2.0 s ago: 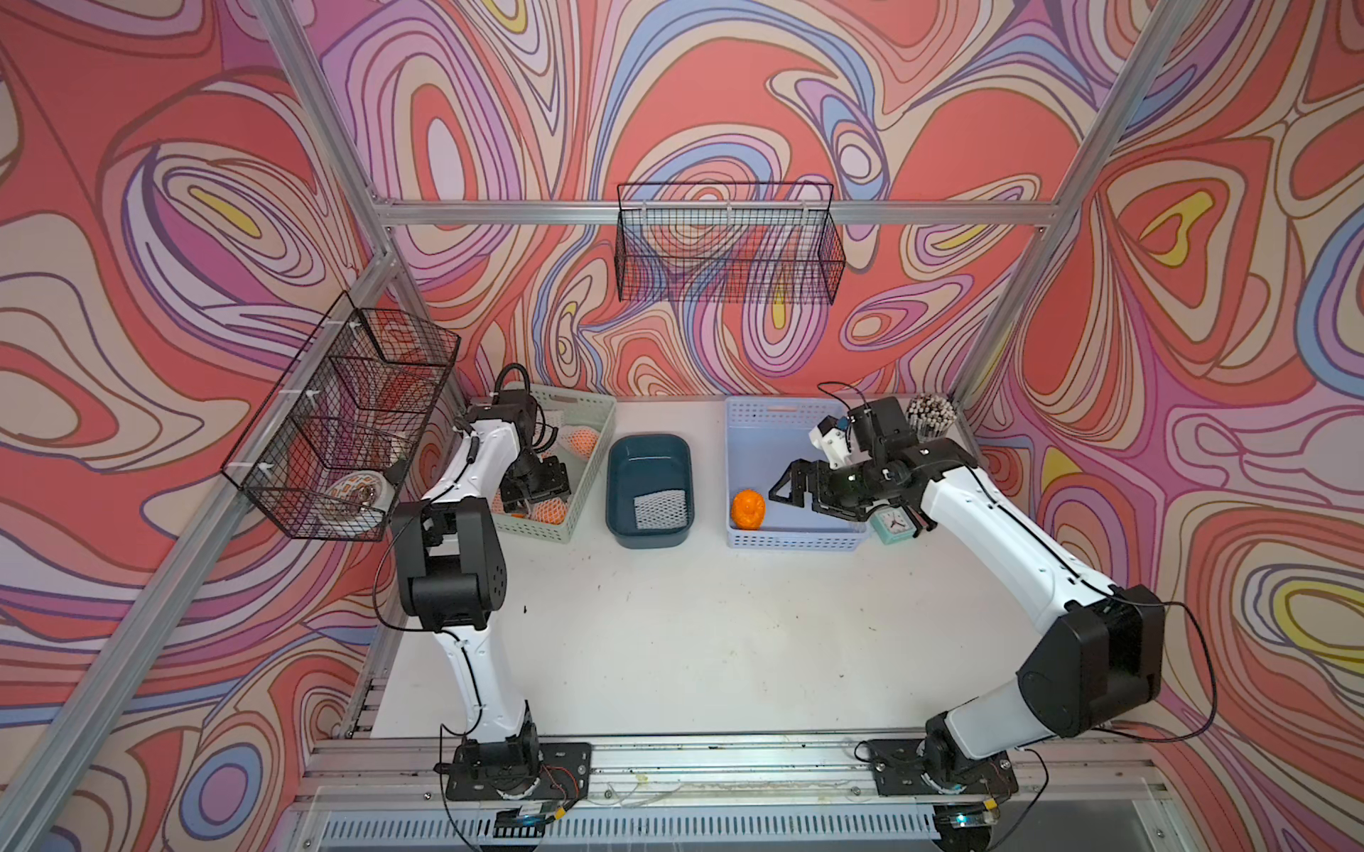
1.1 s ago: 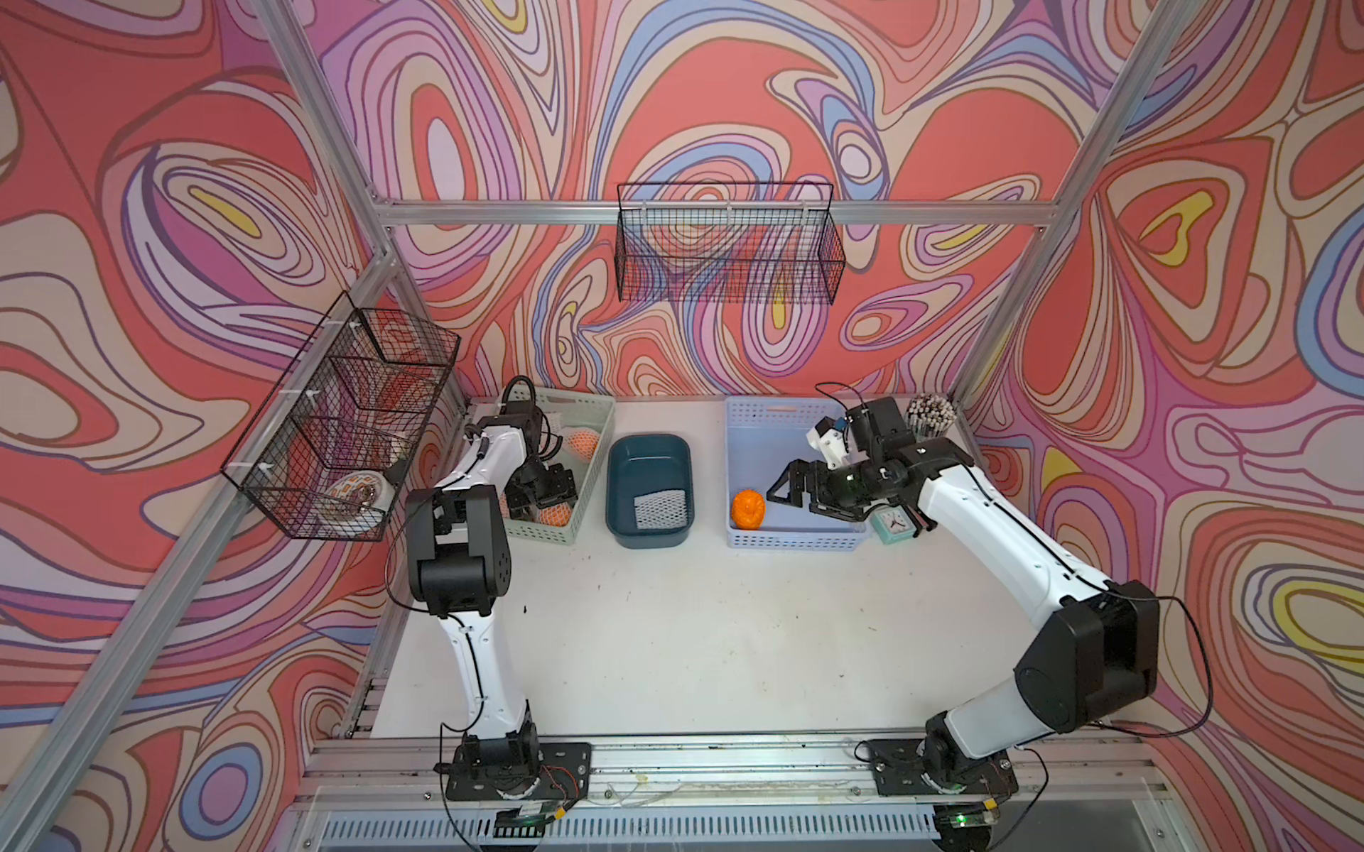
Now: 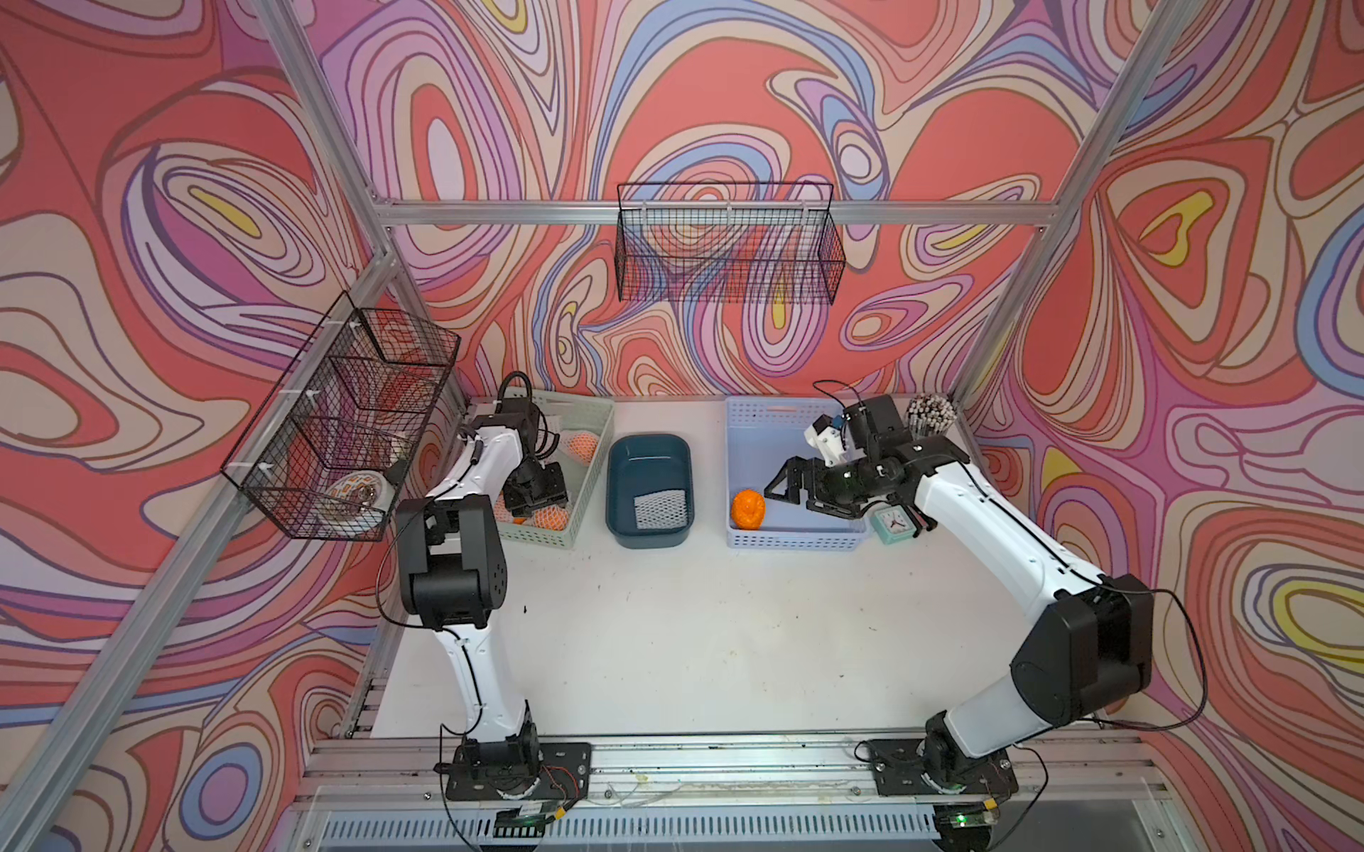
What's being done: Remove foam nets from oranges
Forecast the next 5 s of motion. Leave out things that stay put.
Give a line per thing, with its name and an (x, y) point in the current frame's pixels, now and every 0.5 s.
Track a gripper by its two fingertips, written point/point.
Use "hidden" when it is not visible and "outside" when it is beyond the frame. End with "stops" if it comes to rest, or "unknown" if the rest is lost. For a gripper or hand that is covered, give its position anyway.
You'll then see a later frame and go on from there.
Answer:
orange: (548, 513) (543, 490) (548, 479) (612, 535) (676, 597) (701, 629) stops
white foam net: (548, 511) (543, 488) (548, 477) (612, 533) (676, 595) (701, 625) stops
robot's left gripper: (537, 513)/(563, 505) (527, 485)/(554, 477) (533, 473)/(560, 462) (621, 549)/(648, 539) (682, 603)/(709, 595) (686, 624)/(715, 614) (679, 629)/(720, 614) (667, 623)/(711, 602) (668, 619)/(700, 601) (683, 616)/(708, 605) (683, 619)/(705, 611)
robot's right gripper: (767, 493)/(806, 506) (767, 494)/(807, 506) (765, 493)/(804, 505) (761, 497)/(799, 508) (763, 525)/(800, 539) (765, 540)/(801, 556) (745, 563)/(782, 577) (740, 583)/(776, 597) (721, 601)/(751, 613) (708, 610)/(728, 617) (711, 615)/(712, 615)

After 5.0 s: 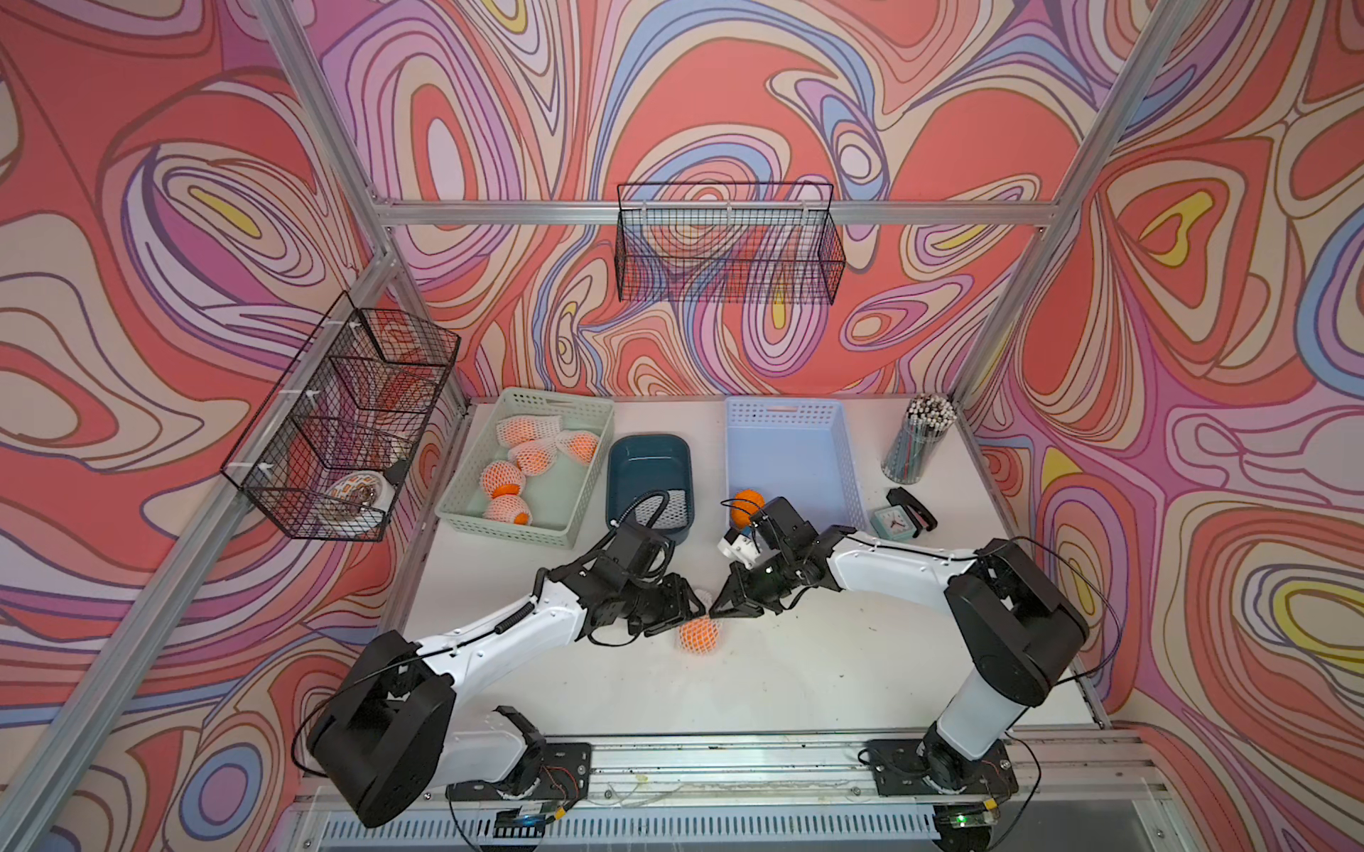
orange: (697, 635) (702, 628) (701, 626) (698, 619) (697, 618) (701, 616) (706, 610) stops
white foam net: (699, 628) (702, 624) (701, 622) (697, 614) (692, 610) (695, 607) (702, 606) (705, 607) stops
robot's left gripper: (683, 619)/(705, 611) (684, 617)/(703, 610) (689, 611)/(705, 606) (679, 598)/(702, 590) (650, 623)/(681, 614) (663, 619)/(690, 613) (680, 610)/(695, 606) (693, 593)/(701, 591) (687, 594)/(697, 591) (684, 599)/(697, 595) (682, 612)/(696, 608)
robot's right gripper: (711, 615)/(712, 615) (704, 607)/(705, 607) (701, 604)/(702, 604) (695, 593)/(696, 593) (697, 592)/(697, 592) (695, 596)/(696, 596) (696, 599)/(696, 600) (696, 585)/(704, 590) (704, 579)/(728, 585) (722, 599)/(754, 598) (714, 614)/(745, 609)

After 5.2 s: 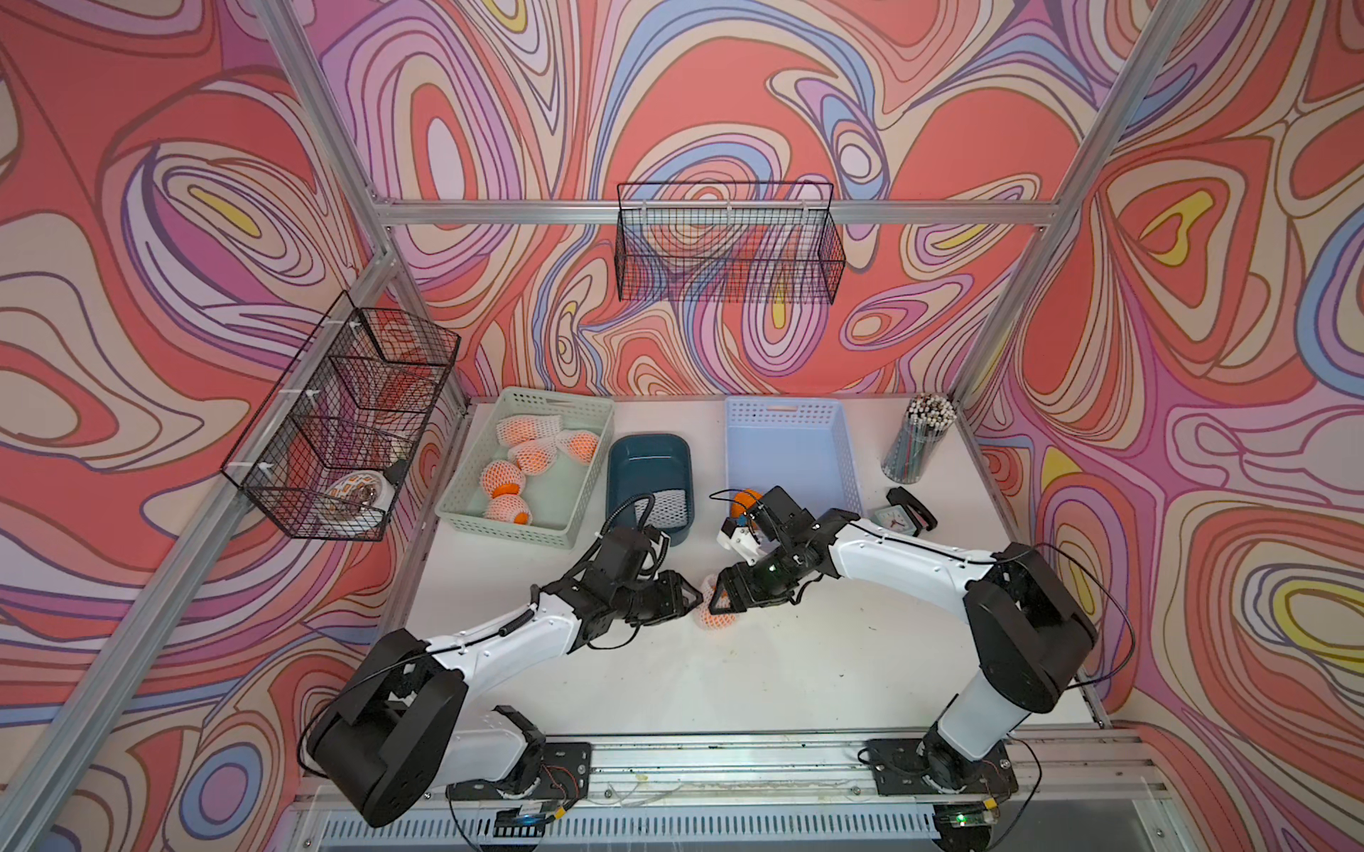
white foam net: (714, 603) (708, 603) (703, 602) (699, 601) (695, 588) (689, 558) (677, 533) (661, 513) (650, 504) (642, 510) (634, 514)
robot's left gripper: (689, 603)/(703, 599) (696, 602)/(708, 598) (702, 601)/(712, 598) (691, 588)/(710, 581) (672, 588)/(695, 579) (654, 584)/(685, 573) (613, 545)/(660, 534) (589, 553)/(641, 542) (598, 530)/(650, 516) (597, 523)/(645, 505) (596, 493)/(646, 474)
robot's right gripper: (711, 611)/(740, 606) (710, 609)/(728, 605) (709, 598)/(711, 598) (708, 596)/(709, 596) (701, 575)/(702, 575) (700, 560)/(701, 560) (696, 526)/(697, 526) (665, 498)/(670, 500) (654, 496)/(673, 504) (649, 473)/(678, 485) (702, 532)/(740, 534)

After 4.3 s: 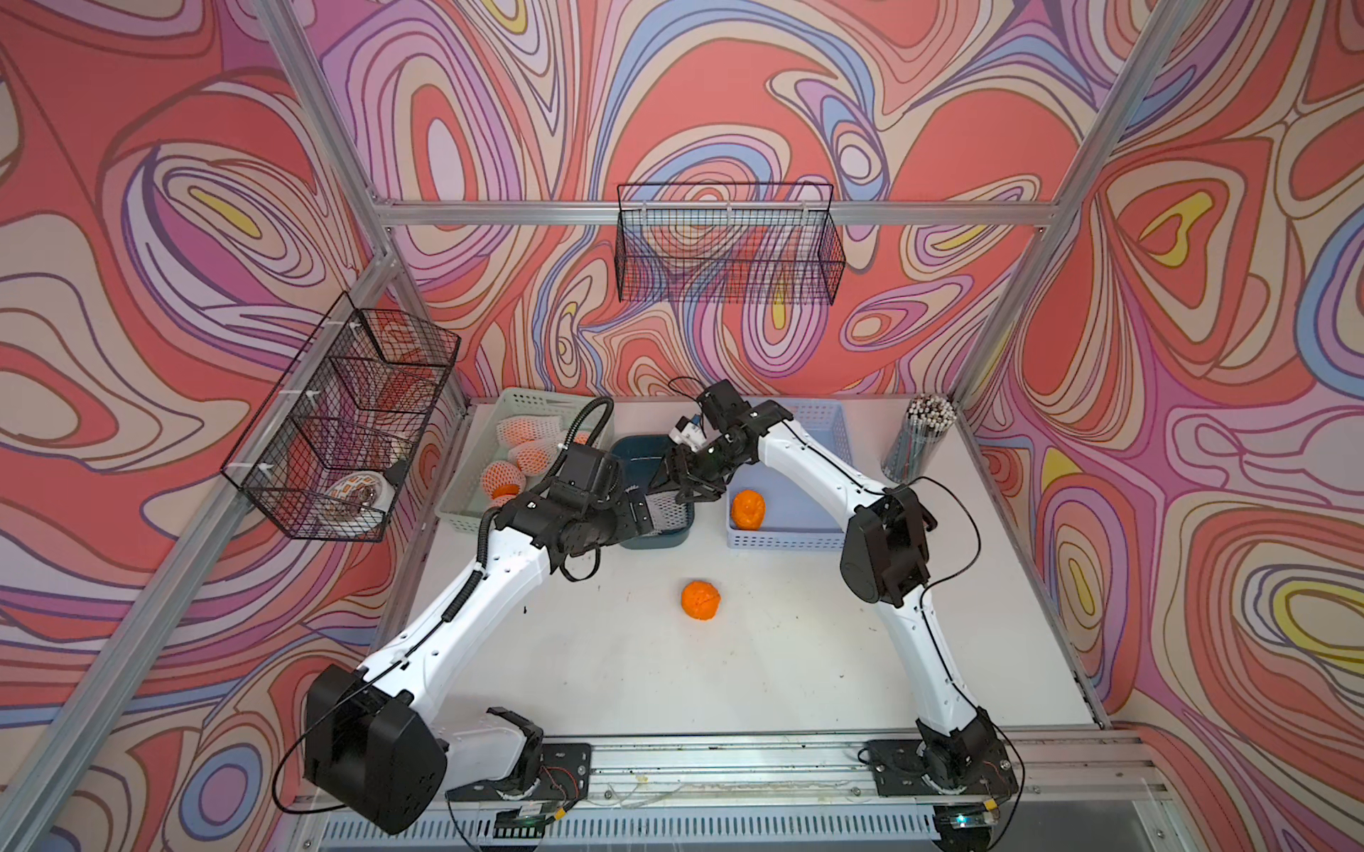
orange: (699, 599) (699, 599) (699, 599) (699, 600) (701, 601) (703, 599) (700, 585) (727, 558) (763, 529) (784, 513) (784, 516)
robot's left gripper: (599, 529)/(648, 513) (599, 504)/(646, 486) (577, 490)/(629, 471) (518, 575)/(576, 556) (505, 599)/(565, 578) (505, 603)/(566, 582) (509, 599)/(569, 578) (553, 565)/(610, 549) (561, 543)/(618, 531) (547, 549)/(606, 537) (543, 551)/(602, 538)
robot's right gripper: (650, 488)/(677, 499) (671, 478)/(703, 486) (710, 593)/(750, 588) (686, 606)/(726, 597) (684, 606)/(721, 597) (688, 608)/(718, 602) (688, 597)/(715, 590) (708, 528)/(736, 527) (772, 499)/(799, 503) (772, 514)/(798, 518) (769, 519)/(796, 524)

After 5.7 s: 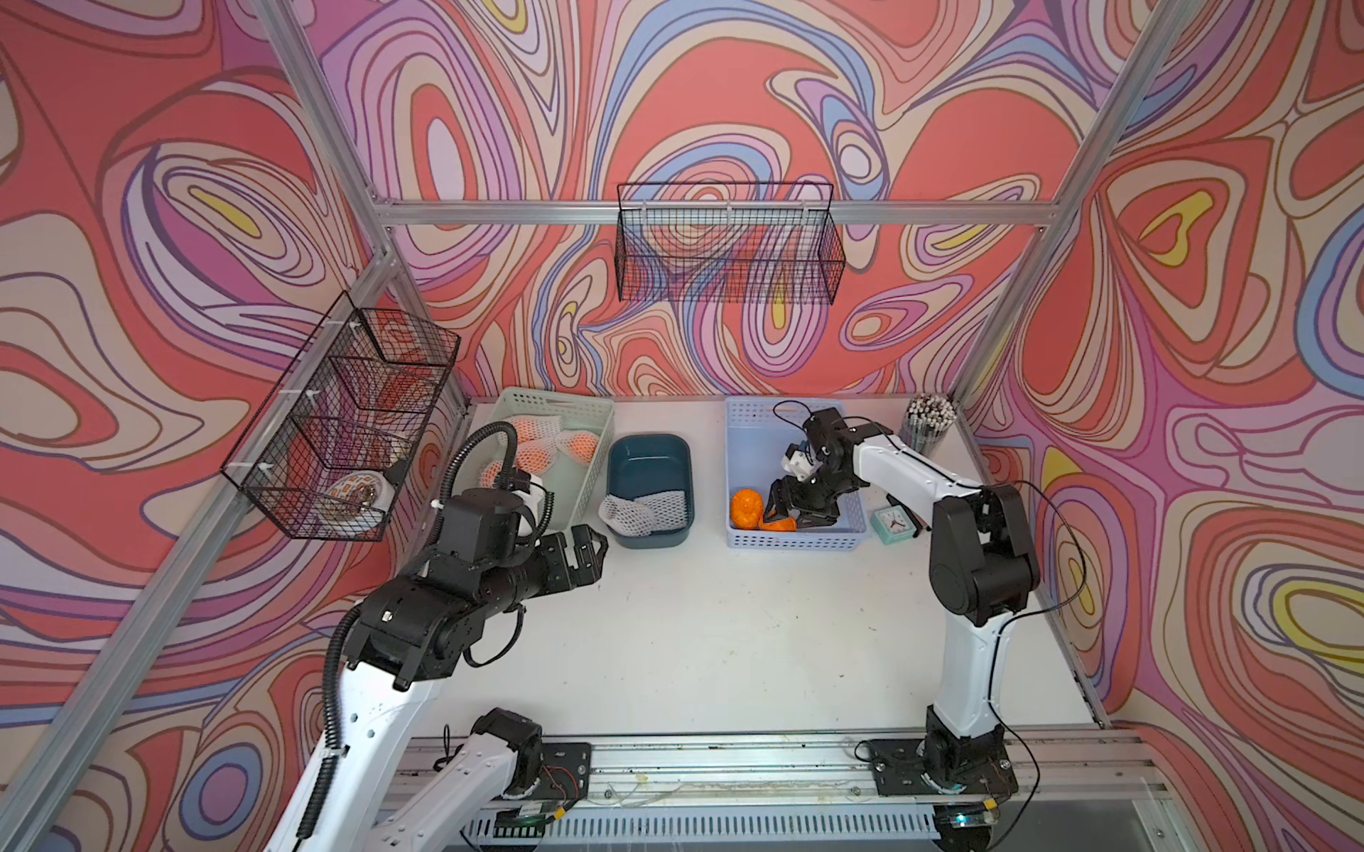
robot's left gripper: (547, 555)/(606, 541) (544, 554)/(604, 538) (528, 543)/(585, 519) (536, 512)/(588, 488) (557, 479)/(598, 448) (567, 473)/(595, 437) (569, 455)/(591, 418) (573, 459)/(593, 424) stops
robot's right gripper: (766, 520)/(797, 526) (766, 518)/(801, 525) (766, 493)/(807, 499) (768, 489)/(806, 495) (771, 495)/(809, 502) (773, 504)/(810, 511) (774, 514)/(810, 521) stops

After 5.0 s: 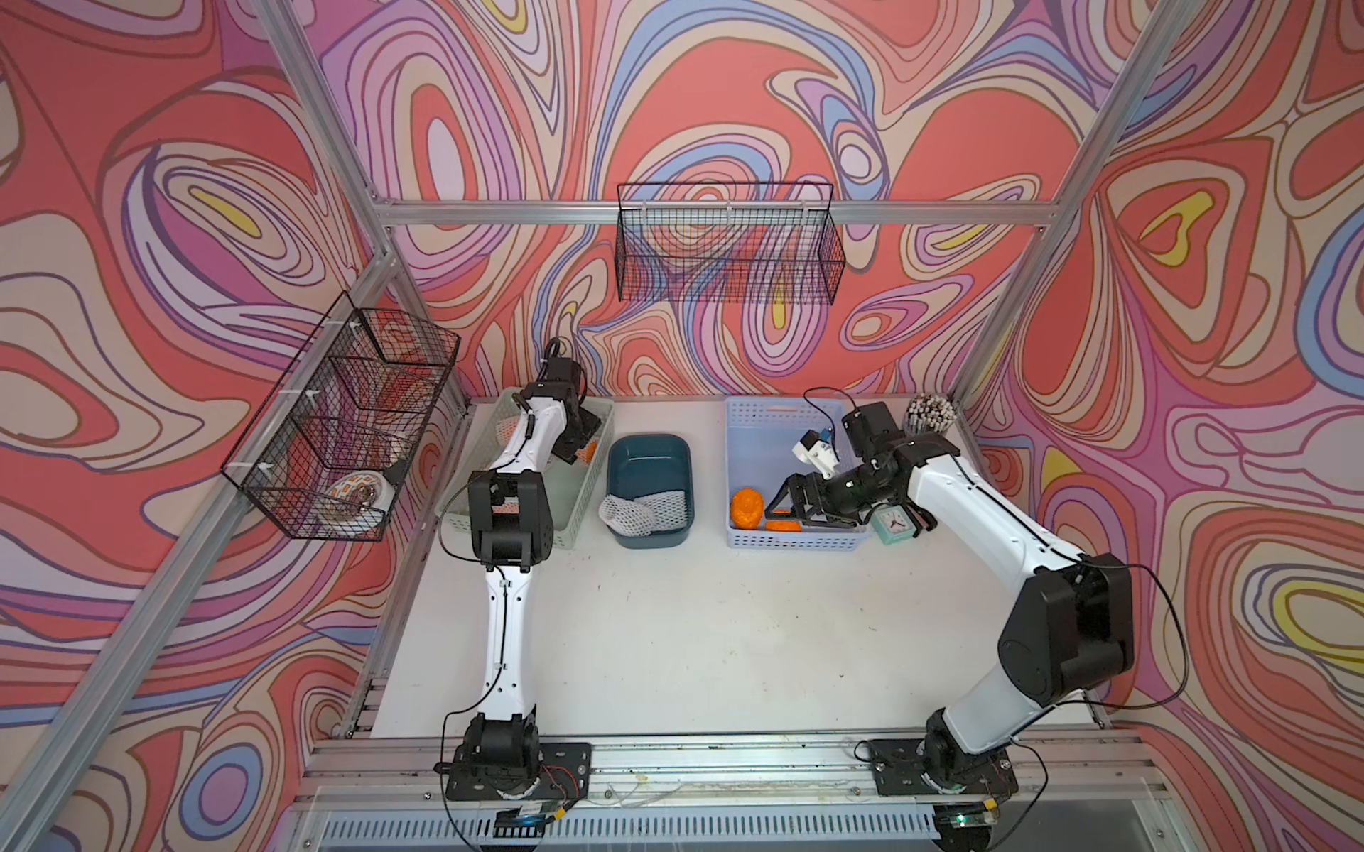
orange in white foam net: (582, 447) (572, 431) (565, 417) hidden hidden hidden hidden (690, 611) stops
robot's left gripper: (574, 455)/(590, 432) (564, 430)/(584, 408) (552, 423)/(578, 405) (589, 485)/(622, 474) (640, 590)/(674, 585) (670, 604)/(702, 598) (678, 618)/(714, 610) (671, 619)/(717, 606) (645, 610)/(685, 588) (649, 618)/(679, 596) (661, 616)/(686, 598)
robot's right gripper: (768, 514)/(803, 522) (765, 503)/(800, 510) (763, 494)/(798, 504) (763, 486)/(798, 498) (763, 498)/(798, 515) (767, 535)/(803, 554) (761, 545)/(798, 565) (759, 550)/(797, 569) (734, 569)/(772, 584) (701, 581)/(733, 590) (689, 582)/(713, 587)

